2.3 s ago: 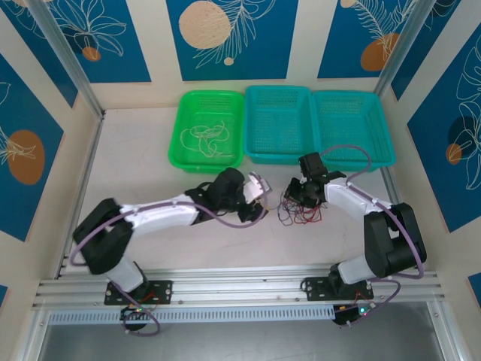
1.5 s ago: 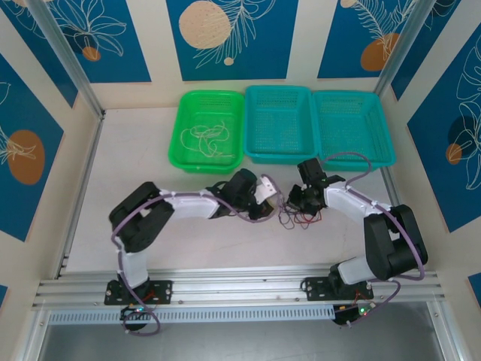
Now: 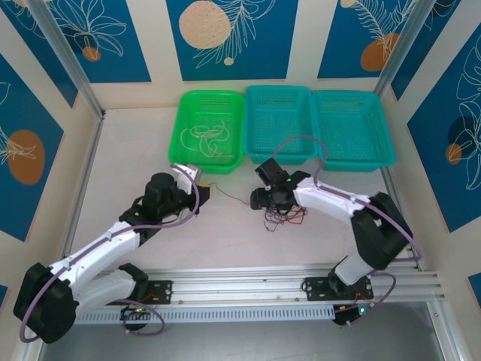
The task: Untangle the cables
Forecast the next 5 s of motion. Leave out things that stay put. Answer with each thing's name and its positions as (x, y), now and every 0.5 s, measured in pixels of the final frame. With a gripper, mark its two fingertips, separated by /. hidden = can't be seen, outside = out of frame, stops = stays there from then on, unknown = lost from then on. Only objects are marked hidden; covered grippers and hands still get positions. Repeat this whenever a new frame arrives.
black cable: (262, 206) (234, 195) (223, 195) (224, 201) (228, 208) (229, 212) (217, 207) (193, 198) (199, 205) (209, 206) (215, 207)
black cable: (282, 211) (291, 209) (288, 207) (286, 207) (286, 208) (286, 208) (291, 202) (300, 188) stops
black cable: (284, 213) (292, 213) (287, 211) (286, 211) (286, 211) (286, 211) (293, 206) (304, 195) stops
red cable: (289, 214) (288, 219) (282, 214) (281, 213) (281, 214) (281, 214) (289, 211) (303, 203) stops
red cable: (286, 214) (288, 219) (284, 216) (283, 215) (283, 216) (283, 216) (289, 212) (300, 202) stops
robot's left gripper: (210, 187)/(210, 187) (167, 181)/(167, 181) (164, 186)/(164, 186) (178, 185)/(194, 190) (245, 180)/(256, 195) (259, 191)/(261, 194) (249, 177)/(249, 177) (186, 163)/(186, 163) (201, 170)/(201, 170) (227, 170)/(227, 170) (223, 163)/(231, 174)
robot's right gripper: (257, 203)/(273, 202) (289, 203)/(298, 205) (300, 198)/(313, 204) (272, 203)/(291, 204) (275, 204)/(293, 204) (276, 207)/(290, 208) (289, 208)/(298, 209) (302, 205)/(309, 208) (293, 181)/(315, 189) (236, 187)/(249, 173) (235, 169)/(236, 169)

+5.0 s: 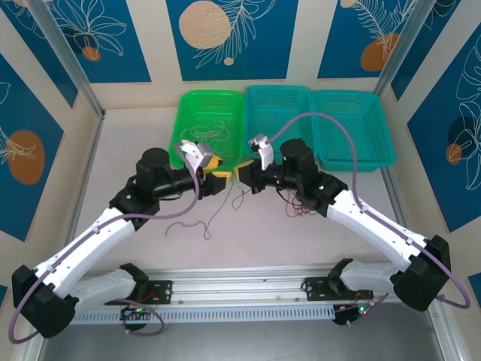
black cable: (215, 207) (264, 146) (298, 95) (274, 110) (266, 128) (262, 139) stops
black cable: (302, 187) (302, 187) (302, 187) (302, 187) (302, 187) (302, 187) (302, 187) (301, 187) (270, 189) (244, 168) (231, 131)
black cable: (305, 194) (305, 194) (305, 194) (305, 194) (305, 194) (305, 194) (305, 194) (305, 195) (272, 197) (244, 198) (231, 197)
red cable: (302, 203) (302, 203) (302, 203) (302, 203) (302, 203) (302, 203) (302, 203) (302, 203) (273, 206) (246, 210) (233, 213)
red cable: (299, 203) (299, 203) (299, 203) (299, 203) (299, 203) (299, 203) (299, 203) (299, 203) (270, 206) (243, 209) (229, 213)
robot's left gripper: (223, 162)/(231, 174) (203, 155)/(218, 181) (205, 158)/(221, 183) (203, 161)/(220, 185) (203, 160)/(220, 183) (203, 163)/(221, 182) (224, 180)/(240, 197) (224, 181)/(243, 195) (227, 183)/(246, 198) (233, 184)/(251, 203) (218, 192)/(235, 200)
robot's right gripper: (236, 169)/(236, 169) (271, 88)/(271, 88) (316, 1)/(316, 1) (284, 35)/(284, 35) (257, 54)/(275, 59) (264, 101)/(281, 103) (290, 179)/(306, 187) (296, 184)/(297, 184) (267, 170)/(267, 170) (239, 161)/(239, 161) (247, 126)/(247, 126)

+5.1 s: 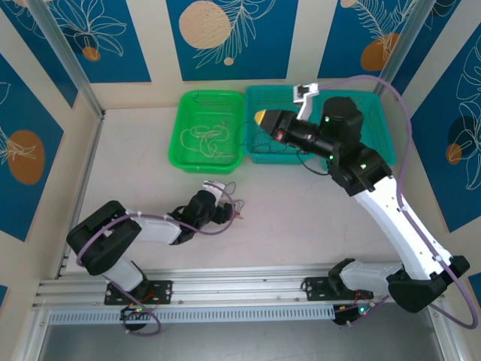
black cable: (262, 139) (262, 139) (262, 139) (262, 139) (262, 139) (262, 139) (262, 139) (261, 139) (262, 139) (271, 138) (275, 138)
black cable: (228, 124) (277, 96) (271, 115) (272, 124) (273, 133) (274, 142) (274, 143) (273, 143) (274, 143) (278, 143) (281, 144)
robot's left gripper: (213, 195)/(230, 202) (195, 190)/(220, 198) (181, 185)/(206, 193) (181, 188)/(206, 196) (181, 189)/(206, 197) stops
robot's right gripper: (257, 116)/(257, 116) (288, 63)/(288, 63) (275, 66)/(275, 66) (272, 111)/(272, 111) (268, 125)/(268, 126) (270, 127)/(279, 132) (245, 119)/(259, 125) (251, 113)/(260, 126) (251, 122)/(253, 126) (270, 125)/(270, 126) (282, 105)/(287, 114)

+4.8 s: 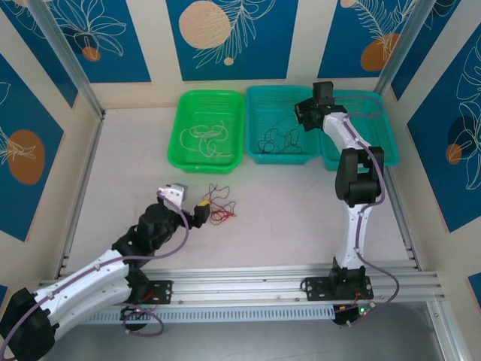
black cable: (220, 198) (220, 198) (220, 198) (219, 198) (223, 198) (238, 195) (241, 192) (232, 186) (255, 171) (269, 150) (275, 132)
red cable: (222, 215) (222, 215) (222, 215) (222, 216) (230, 211) (247, 203) (244, 209) (228, 219) (224, 220) stops
red cable: (219, 215) (219, 215) (219, 215) (218, 216) (227, 212) (246, 206) (244, 212) (224, 219) (219, 220) stops
robot's left gripper: (180, 192)/(206, 200) (181, 192)/(206, 199) (185, 197)/(206, 194) (196, 201)/(210, 197) (200, 203)/(200, 203) (178, 206)/(178, 206) (206, 191)/(220, 195) (212, 195)/(230, 198) (184, 205)/(204, 201) (173, 190)/(195, 187) (172, 197)/(195, 194)
robot's right gripper: (296, 114)/(296, 115) (268, 107)/(275, 116) (240, 161)/(250, 162) (224, 205)/(239, 204) (229, 204)/(229, 204) (260, 187)/(260, 187) (239, 184)/(239, 184) (223, 177)/(223, 177) (259, 144)/(259, 144) (268, 109)/(268, 109) (261, 114)/(261, 114)

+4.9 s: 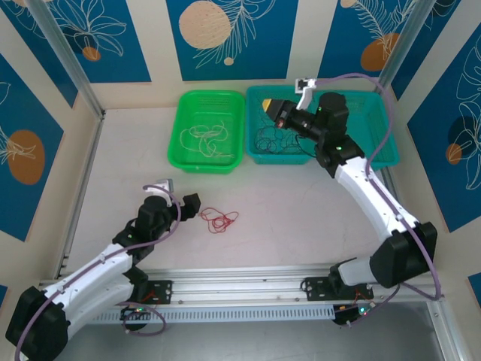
red cable: (222, 221) (222, 221) (222, 221) (222, 221) (222, 221) (220, 225) (222, 219) (225, 207) (221, 203) (232, 192) (288, 167)
red cable: (217, 220) (217, 220) (217, 220) (217, 220) (217, 220) (215, 224) (219, 221) (223, 216) (217, 215) (215, 208) (221, 197)
robot's left gripper: (172, 197)/(194, 194) (172, 197)/(195, 194) (171, 199)/(194, 196) (179, 209)/(201, 206) (196, 211)/(209, 208) (201, 216)/(204, 215) (199, 220)/(199, 220) (197, 207)/(204, 205) (199, 213)/(211, 206) (205, 209)/(205, 209) (181, 207)/(181, 206)
robot's right gripper: (265, 102)/(265, 103) (264, 142)/(264, 142) (277, 111)/(282, 114) (273, 135)/(283, 139) (234, 198)/(246, 197) (210, 214)/(221, 211) (218, 211)/(219, 211) (228, 200)/(229, 200) (225, 193)/(225, 193) (227, 188)/(227, 188) (301, 159)/(301, 159)

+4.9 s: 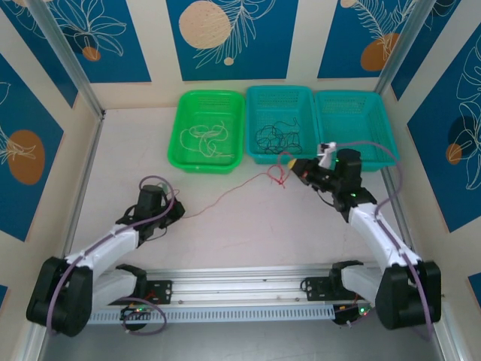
red cable: (281, 170) (317, 156) (352, 143) (355, 144) stops
red cable: (223, 196) (212, 205) (201, 214) (209, 212) (216, 211) (223, 194) (278, 149) (327, 126) (352, 126) (357, 135) (346, 145)
robot's left gripper: (182, 208)/(182, 208) (183, 206)/(183, 206) (190, 198)/(190, 198) (207, 189)/(207, 189) (210, 190)/(210, 190) (200, 188)/(211, 190) (201, 186)/(214, 196) (195, 187)/(211, 195) (194, 187)/(210, 194) (193, 186)/(209, 193) (172, 189)/(195, 191)
robot's right gripper: (288, 164)/(288, 164) (347, 133)/(347, 133) (346, 114)/(351, 132) (249, 182)/(263, 182) (225, 228)/(232, 226) (229, 200)/(229, 200) (279, 146)/(280, 146) (350, 125)/(350, 125) (364, 121)/(364, 121) (376, 119)/(376, 119) (355, 122)/(358, 133)

